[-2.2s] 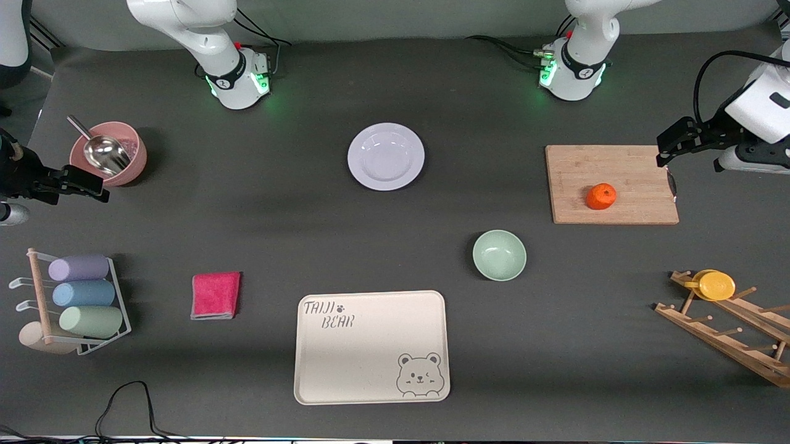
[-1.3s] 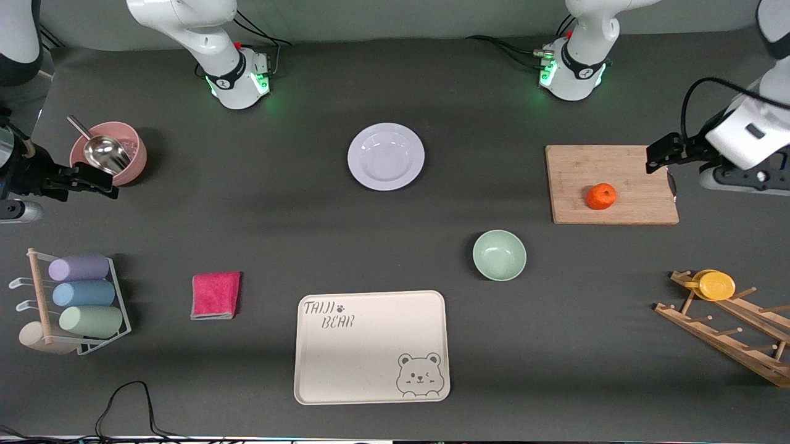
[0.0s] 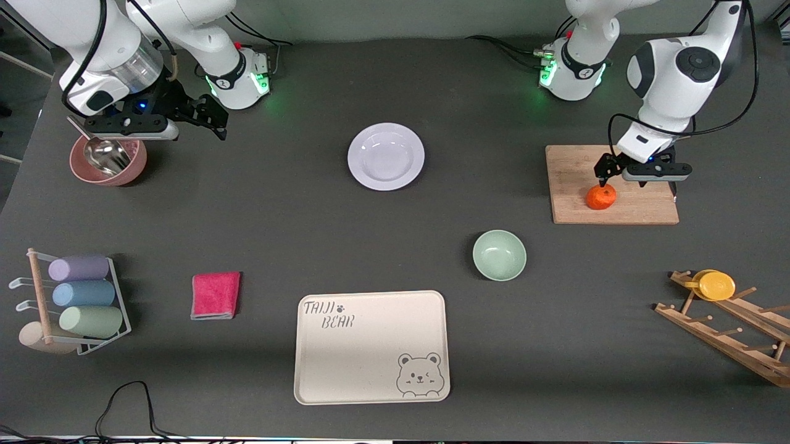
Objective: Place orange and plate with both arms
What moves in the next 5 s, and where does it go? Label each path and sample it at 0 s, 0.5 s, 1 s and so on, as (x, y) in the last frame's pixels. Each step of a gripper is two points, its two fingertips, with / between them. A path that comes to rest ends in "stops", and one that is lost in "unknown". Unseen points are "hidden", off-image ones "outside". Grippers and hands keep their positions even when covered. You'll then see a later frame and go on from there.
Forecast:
orange: (601, 196) (601, 196) (599, 197) (596, 197) (598, 197) (605, 192) (583, 165) (507, 144) (447, 137) (410, 148) (401, 153)
robot's left gripper: (602, 185)/(639, 185) (593, 195)/(627, 195) (582, 200)/(614, 201) (584, 202)/(607, 202) (586, 204)/(609, 205) (594, 195)/(620, 198) (570, 167)/(598, 170) (492, 136)/(521, 136) (423, 142)/(449, 139) (397, 155)/(420, 149) (380, 162)/(401, 155)
robot's right gripper: (180, 137)/(223, 137) (208, 132)/(245, 129) (245, 145)/(272, 135) (281, 154)/(297, 142) (302, 161)/(311, 145) (304, 161)/(308, 146) (308, 163)/(311, 150) (311, 163)/(313, 152) stops

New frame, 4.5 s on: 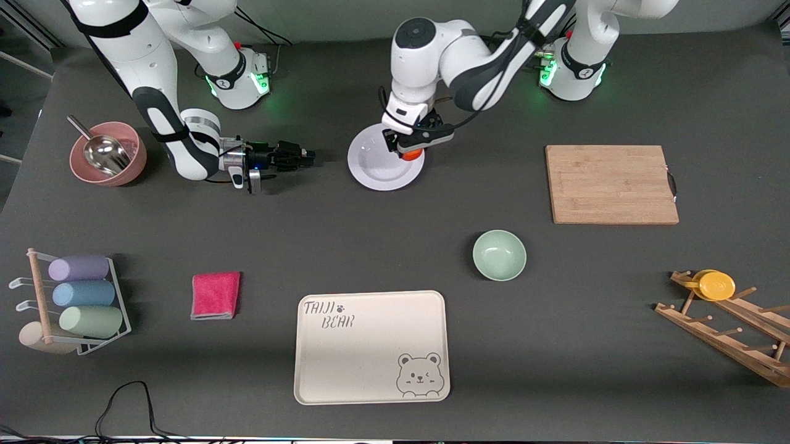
orange: (411, 148) (401, 152) (392, 157) (391, 162) (391, 162) (391, 162) (391, 162) (392, 162) (393, 170) (387, 197) (381, 224)
pale lavender plate: (386, 157) (386, 157) (386, 157) (386, 157) (386, 157) (386, 157) (386, 157) (387, 157) (387, 165) (381, 192) (375, 219)
robot's left gripper: (399, 154)/(422, 148) (380, 162)/(401, 155) (382, 163)/(402, 155) (376, 169)/(404, 157) (381, 188)/(413, 174) (455, 213)/(494, 198) (603, 229)/(652, 227) (621, 232)/(669, 229) (666, 230)/(715, 224) (681, 191)/(733, 183) (683, 192)/(734, 184)
robot's right gripper: (313, 161)/(315, 154) (314, 164)/(316, 156) (314, 165)/(316, 158) (314, 165)/(316, 158) (316, 167)/(318, 160) (335, 168)/(337, 161) (354, 169)/(357, 162) (358, 168)/(359, 166) (359, 172)/(359, 172) (346, 179)/(346, 178) (338, 219)/(338, 218)

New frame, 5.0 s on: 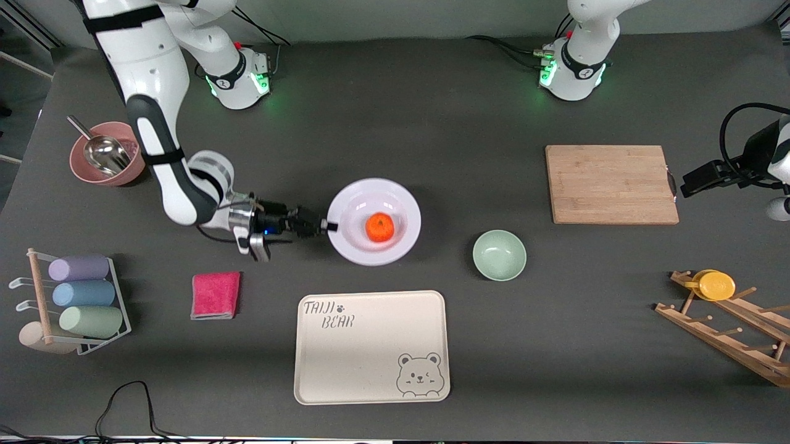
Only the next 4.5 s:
orange: (380, 227) (376, 274) (371, 321) (372, 341) stops
pale lavender plate: (374, 222) (370, 268) (366, 315) (367, 335) stops
robot's left gripper: (685, 192)/(736, 184) (687, 193)/(738, 182) (684, 193)/(735, 183) (676, 194)/(726, 186) (676, 190)/(725, 182) stops
robot's right gripper: (338, 227)/(338, 226) (333, 304)/(333, 304) (322, 346)/(322, 346) (330, 340)/(331, 340) (334, 336)/(334, 336) (333, 337)/(334, 336) (312, 336)/(317, 334) (250, 322)/(259, 317) (118, 265)/(147, 253) (55, 203)/(99, 196)

